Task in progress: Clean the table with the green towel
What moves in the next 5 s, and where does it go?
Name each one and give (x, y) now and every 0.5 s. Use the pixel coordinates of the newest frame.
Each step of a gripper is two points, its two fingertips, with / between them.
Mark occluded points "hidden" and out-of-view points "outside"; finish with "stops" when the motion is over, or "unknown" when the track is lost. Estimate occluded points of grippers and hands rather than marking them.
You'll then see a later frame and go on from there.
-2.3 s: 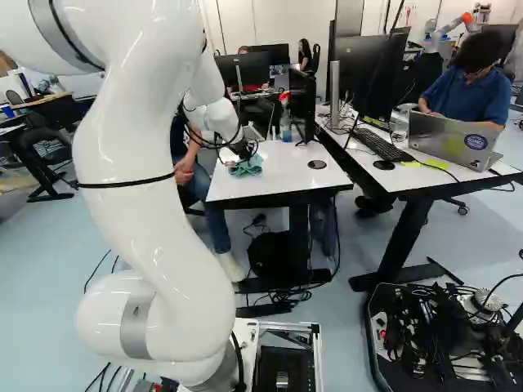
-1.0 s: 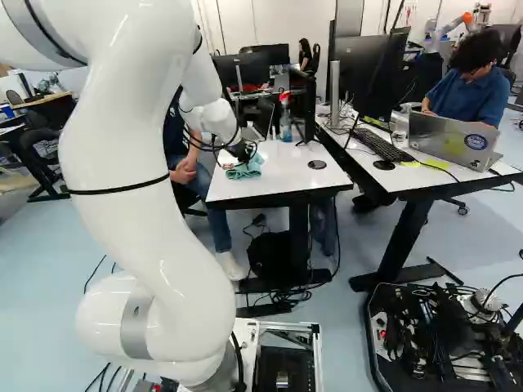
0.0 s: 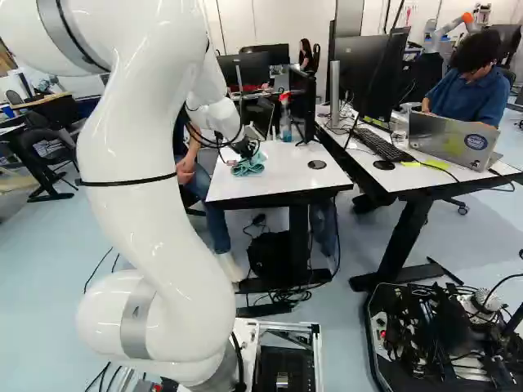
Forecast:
green towel: (248, 165) (247, 162) (245, 164) (243, 167) (247, 167) (251, 167) (260, 160) (270, 151) (281, 146) (292, 144) (302, 144)
robot's right gripper: (251, 159)/(253, 159) (249, 155)/(251, 155) (247, 159)/(249, 159) (245, 164)/(247, 164) (245, 163)/(248, 163) (251, 156)/(254, 157) (261, 148)/(263, 148) (271, 138)/(274, 139) (283, 135)/(286, 135) (295, 133)/(297, 134) (306, 132)/(309, 133)

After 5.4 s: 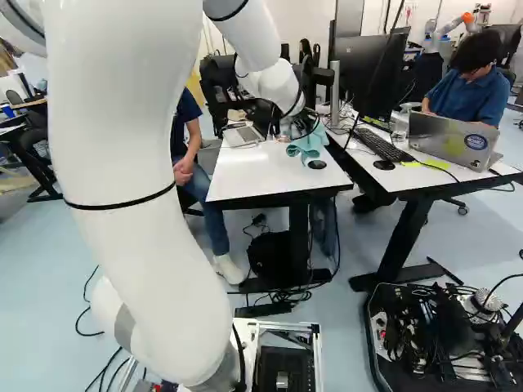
green towel: (308, 143) (308, 149) (308, 156) (307, 163) stops
robot's right gripper: (311, 132)/(313, 133) (311, 132)/(313, 133) (304, 129)/(320, 134) (296, 126)/(327, 135) (296, 126)/(326, 135) (293, 127)/(323, 136) (287, 128)/(318, 136) (282, 129)/(313, 137) (278, 129)/(309, 137) (276, 132)/(306, 139) (270, 138)/(301, 144)

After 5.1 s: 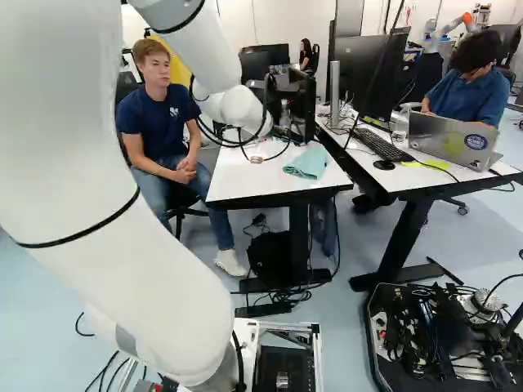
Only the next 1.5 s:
robot's right gripper: (268, 139)/(299, 145) (257, 150)/(289, 154) (243, 162)/(277, 165) (233, 172)/(268, 173)

